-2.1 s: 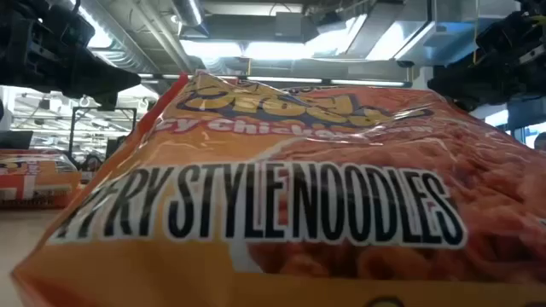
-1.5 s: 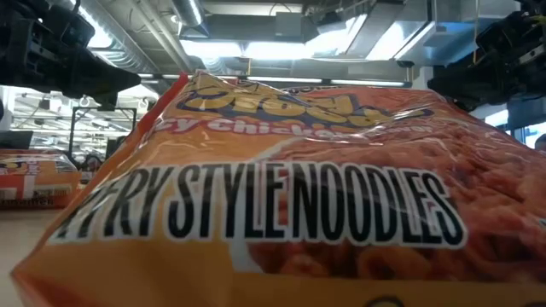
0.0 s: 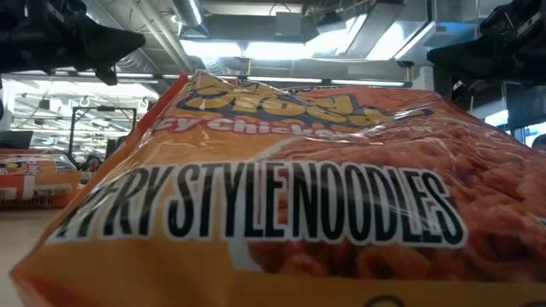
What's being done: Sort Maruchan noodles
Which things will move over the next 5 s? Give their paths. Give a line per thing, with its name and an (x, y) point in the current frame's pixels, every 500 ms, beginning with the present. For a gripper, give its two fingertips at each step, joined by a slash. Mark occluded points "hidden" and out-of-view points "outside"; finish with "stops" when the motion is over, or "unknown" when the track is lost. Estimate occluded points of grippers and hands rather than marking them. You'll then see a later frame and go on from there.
orange Maruchan Saucy Noods packet: (294, 200) (294, 200) (294, 200) (294, 200) (294, 200) (294, 200) (294, 200) (294, 200) (290, 200) (281, 198) (275, 186)
robot's left gripper: (144, 41)/(144, 41) (163, 42)/(163, 42) (199, 23)/(199, 23) outside (240, 13)/(235, 0) (209, 10)/outside outside (240, 12)/outside (220, 88)/(208, 32) (237, 138)/(228, 78) (210, 114)/(204, 100)
robot's right gripper: (428, 57)/(428, 57) (417, 63)/(417, 63) (401, 60)/(401, 60) (370, 42)/(370, 42) outside outside/(395, 11) outside/(389, 43) outside/(433, 60) (535, 1)/(447, 81) (494, 19)/(427, 86) (483, 27)/(421, 89)

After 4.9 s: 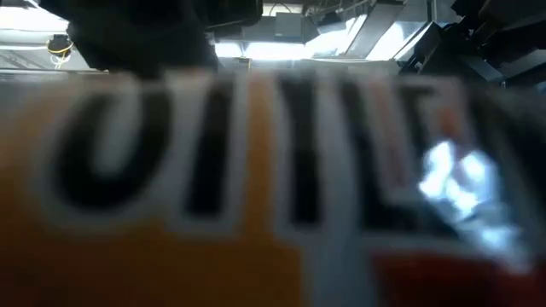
orange Maruchan Saucy Noods packet: (273, 196) (281, 147) (288, 97) (285, 82) (287, 71) (295, 61) (284, 56) (291, 56) (288, 56) (298, 37) (297, 50)
robot's left gripper: (220, 122)/(212, 96) (193, 76)/(193, 75) outside outside outside outside outside outside outside outside outside
robot's right gripper: (484, 26)/(421, 89) (475, 30)/(417, 90) outside/(419, 24) (438, 68)/(400, 102) (421, 52)/(382, 94) (412, 48)/(372, 91) (349, 61)/(338, 86) (352, 38)/(336, 71) (347, 10)/(324, 48) outside/(330, 14) (315, 32)/(315, 35)

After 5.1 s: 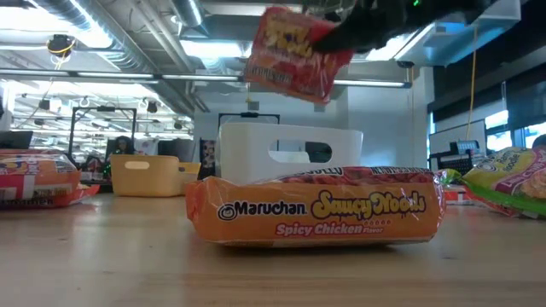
orange Maruchan Saucy Noods packet: (296, 55) (288, 71) (280, 71) (278, 78) (279, 84) (279, 85) (279, 84) (276, 103) (271, 127) (267, 150) (265, 162)
robot's left gripper: outside (249, 15)/(255, 13) (247, 22)/(258, 13) (280, 43)/(286, 30) (279, 75)/(282, 66) (274, 80)/(276, 76) (275, 79)/(275, 76) (269, 86)/(270, 84) (264, 102)/(265, 101) (263, 142)/(264, 141) (260, 160)/(261, 160)
robot's right gripper: (313, 48)/(312, 50) (301, 64)/(302, 66) (290, 63)/(291, 62) (292, 72)/(292, 74) (294, 78)/(294, 79) (294, 77)/(294, 78) (293, 75)/(293, 77) (308, 51)/(309, 57) (330, 66)/(328, 71) (336, 88)/(333, 91) (337, 90)/(333, 93)

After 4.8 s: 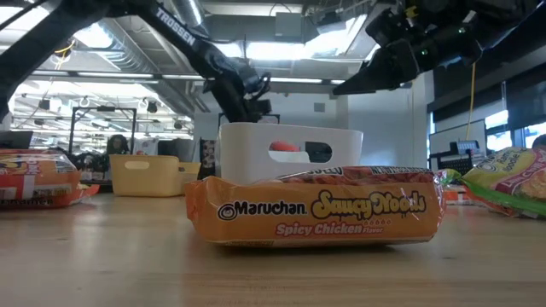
robot's left gripper: (262, 156)/(264, 155) (258, 160)/(260, 161) (257, 153)/(260, 156) (255, 154)/(259, 156) (253, 153)/(257, 156) (256, 136)/(260, 142) (259, 74)/(265, 74) (239, 60)/(240, 51) (204, 85)/(193, 73) (178, 103)/(160, 83) (173, 171)/(150, 160)
robot's right gripper: (337, 90)/(333, 92) (337, 88)/(333, 91) (338, 87)/(333, 91) (338, 86)/(333, 91) (338, 87)/(333, 91) (338, 86)/(333, 91) (340, 79)/(333, 86) (350, 49)/(337, 66) (378, 31)/(362, 74) (426, 119)/(421, 167) (403, 188)/(416, 233)

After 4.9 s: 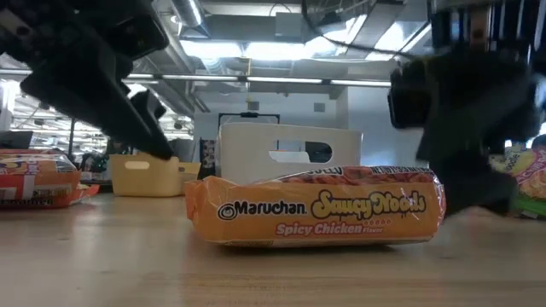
orange Maruchan Saucy Noods packet: (317, 208) (299, 209) (289, 208) (293, 192) (299, 129) (294, 30) (271, 51) (249, 57) (248, 62) (247, 61) (248, 77)
white plastic bin: (288, 173) (288, 173) (283, 173) (277, 173) stops
robot's left gripper: (169, 158)/(147, 144) (189, 214)/(174, 209) (202, 217)/(188, 211) (208, 211)/(196, 205) (204, 205)/(188, 199) (180, 74)/(151, 39) (239, 7)/outside (251, 52)/(250, 26) (240, 72)/(239, 55) (240, 70)/(239, 62) (242, 81)/(243, 79)
robot's right gripper: (413, 172)/(421, 221) (370, 182)/(384, 232) (317, 162)/(334, 209) (288, 125)/(302, 179) (299, 130)/(302, 158) outside/(297, 22) (273, 46)/(274, 60) (254, 56)/(255, 62) (253, 54)/(254, 60) (253, 50)/(254, 62) (314, 52)/(310, 64)

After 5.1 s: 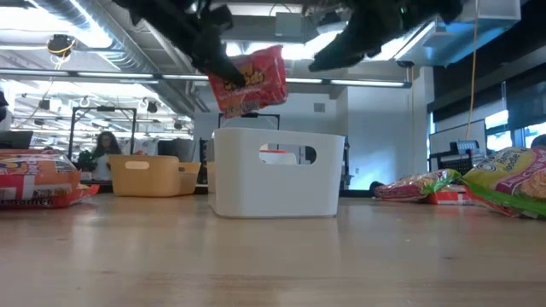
orange Maruchan Saucy Noods packet: (248, 81) (253, 117) (258, 153) (259, 163) (259, 167) stops
robot's left gripper: (243, 86)/(245, 84) (257, 116)/(258, 115) (254, 152)/(255, 152) (251, 175)/(252, 175) (252, 169)/(253, 171) (251, 133)/(253, 136) (224, 72)/(227, 69) (147, 93)/(147, 87) (78, 130)/(78, 128) (40, 146)/(47, 137) (24, 167)/(26, 161)
robot's right gripper: (315, 61)/(310, 70) (325, 96)/(320, 100) (328, 101)/(323, 107) (329, 98)/(322, 106) (329, 98)/(322, 106) (329, 97)/(322, 106) (329, 97)/(322, 106) (329, 92)/(322, 105) (329, 83)/(322, 100) (330, 84)/(322, 99) (328, 80)/(320, 96)

